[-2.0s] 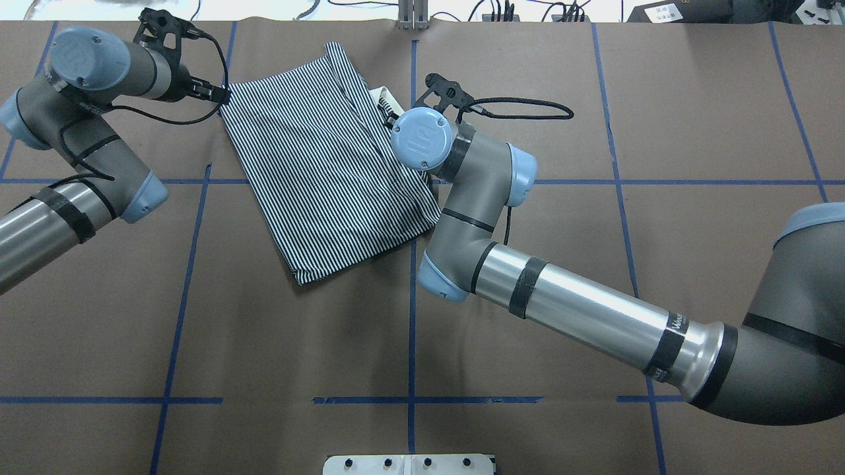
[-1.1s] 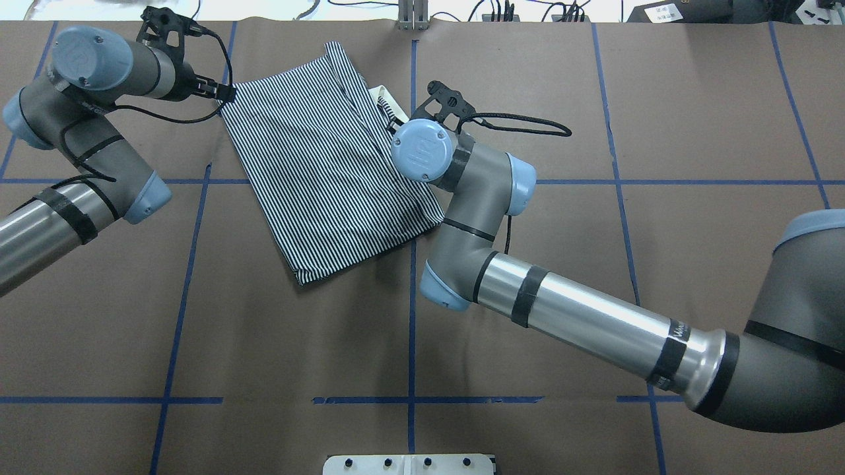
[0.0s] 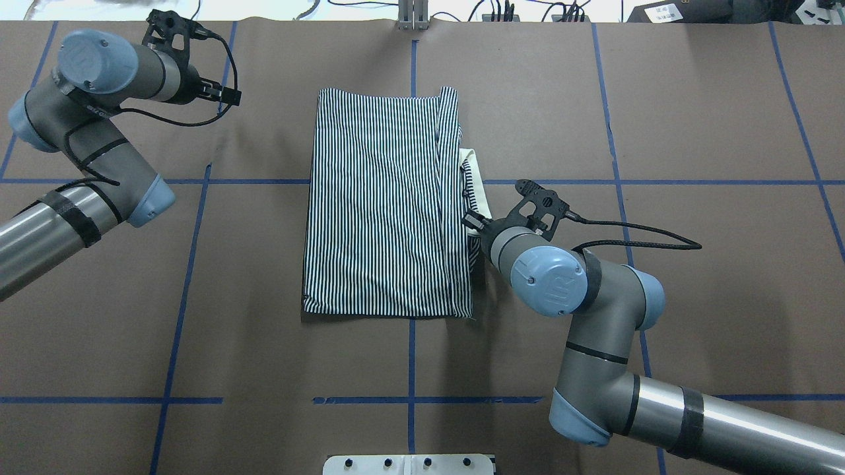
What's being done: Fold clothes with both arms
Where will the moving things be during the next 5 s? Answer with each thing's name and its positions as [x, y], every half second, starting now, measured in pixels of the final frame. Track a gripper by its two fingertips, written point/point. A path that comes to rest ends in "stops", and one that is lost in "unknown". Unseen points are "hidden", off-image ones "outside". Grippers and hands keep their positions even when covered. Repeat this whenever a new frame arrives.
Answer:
black-and-white striped shirt: [389, 205] [406, 214] stops
robot's right gripper: [481, 221]/[483, 223] [499, 227]/[501, 229] [494, 238]/[513, 246] [466, 244]/[516, 251] [458, 264]/[507, 261] [463, 272]/[500, 263] [461, 276]/[493, 266] [459, 278]/[484, 270] [461, 285]/[484, 277] [471, 285]/[486, 279] [489, 278]/[496, 276]

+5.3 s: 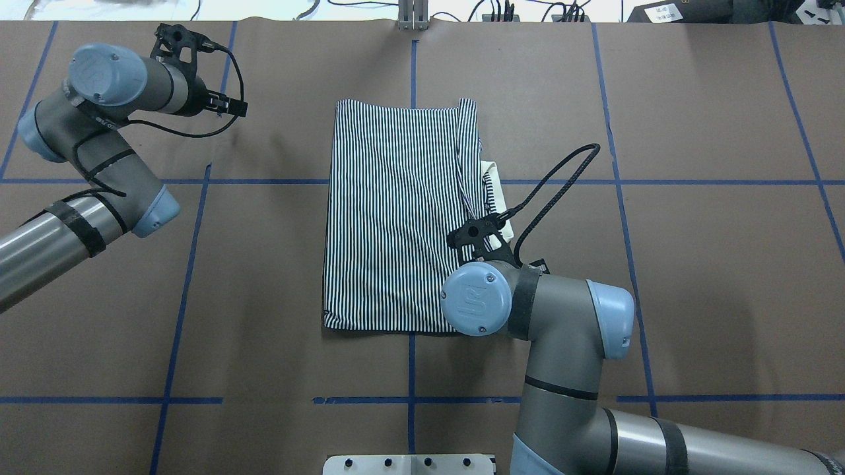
robot's right gripper: [508, 280]/[515, 277] [517, 283]/[527, 279] [494, 261]/[512, 255] [464, 231]/[479, 227] [462, 224]/[477, 219] [468, 229]/[484, 224] [475, 228]/[478, 227] [478, 226]/[479, 226] [510, 235]/[510, 235] [506, 239]/[523, 233] [476, 211]/[522, 198]

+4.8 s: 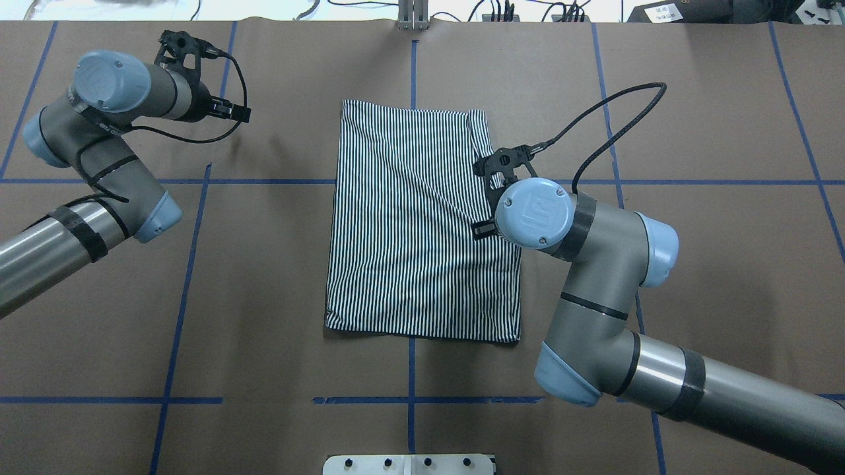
robot's left gripper: [206, 103]/[247, 115] [210, 100]/[251, 112] [217, 99]/[257, 111] [219, 100]/[260, 112] [219, 100]/[260, 111] [222, 101]/[264, 110] [252, 160]/[292, 158] [296, 256]/[336, 246] [315, 298]/[349, 285] [323, 307]/[350, 297] [328, 316]/[355, 307]
robot's right gripper: [492, 227]/[527, 216] [471, 200]/[517, 188] [480, 203]/[524, 189] [505, 188]/[548, 171] [553, 163]/[597, 142] [540, 154]/[585, 137] [511, 198]/[561, 196] [482, 255]/[533, 268] [469, 268]/[519, 287] stops

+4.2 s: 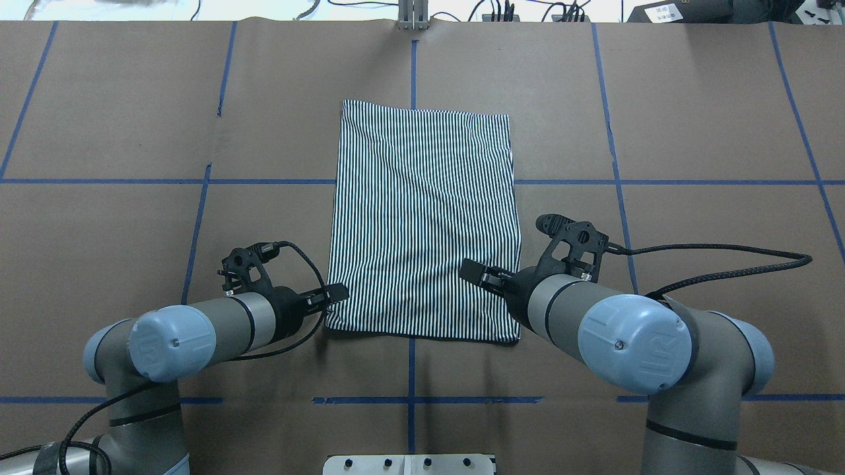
robot's left gripper: [321, 301]/[348, 290] [325, 310]/[352, 300] [332, 320]/[359, 311] [342, 320]/[361, 313] [353, 316]/[354, 316] stops
robot's right gripper: [469, 268]/[519, 287] [470, 268]/[519, 287] [470, 268]/[519, 287] [469, 268]/[519, 287] [467, 275]/[514, 297] [463, 292]/[502, 315] [465, 300]/[500, 321] [463, 298]/[497, 318] [460, 298]/[493, 317] [466, 302]/[490, 315] [474, 307]/[480, 310]

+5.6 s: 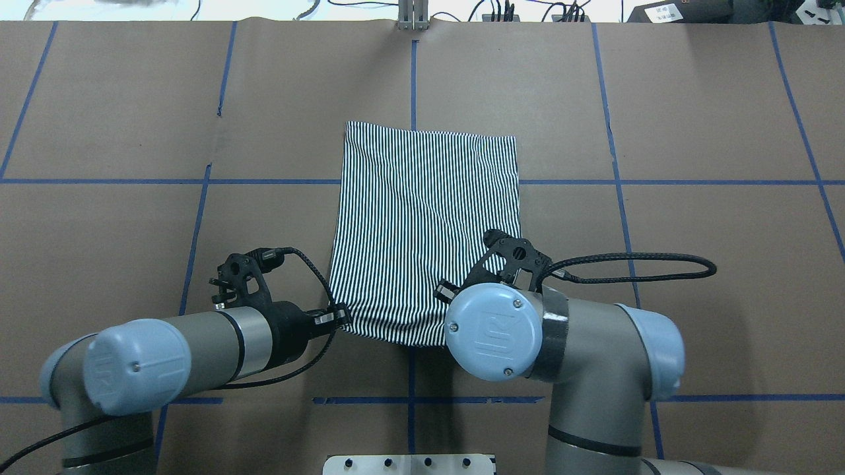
black-and-white striped shirt: [426, 236] [422, 247] [417, 259] [416, 258] [417, 254] [417, 249] [417, 248] [417, 248] [417, 248] [419, 243] [420, 240]
robot's left gripper: [349, 314]/[350, 314] [330, 334]/[332, 333] [345, 278]/[346, 278] [342, 230]/[343, 229] [344, 210]/[345, 210] [344, 209]/[345, 208] [310, 186]/[342, 184] [271, 166]/[318, 169] stops
robot's right gripper: [473, 306]/[476, 308] [485, 319]/[489, 321] [474, 289]/[477, 291] [455, 246]/[458, 248] [452, 219]/[455, 221] [450, 207]/[456, 209] [432, 196]/[466, 204] [413, 229]/[462, 233] [426, 242]/[473, 239] [473, 173]/[518, 167] [507, 115]/[553, 105]

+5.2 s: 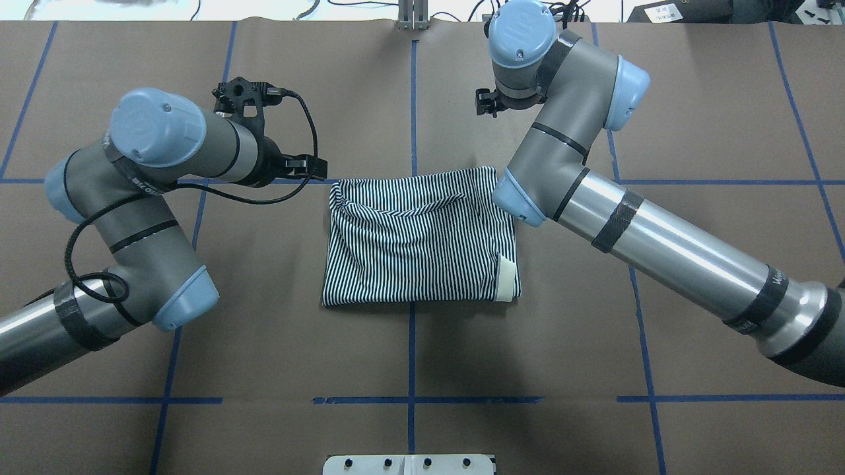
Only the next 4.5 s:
robot's left gripper: [276, 173]/[323, 174] [314, 199]/[360, 196] [324, 212]/[370, 211] [323, 222]/[369, 222] [319, 219]/[364, 221] [299, 165]/[343, 167] [265, 116]/[310, 124] [246, 112]/[291, 123] stops
robot's right gripper: [496, 113]/[543, 104] [486, 114]/[534, 107] [485, 117]/[533, 110] [487, 119]/[534, 112] [487, 120]/[535, 113] [486, 122]/[533, 115] [458, 143]/[506, 141] [437, 181]/[474, 184] [449, 190]/[468, 192] [456, 192]/[465, 192]

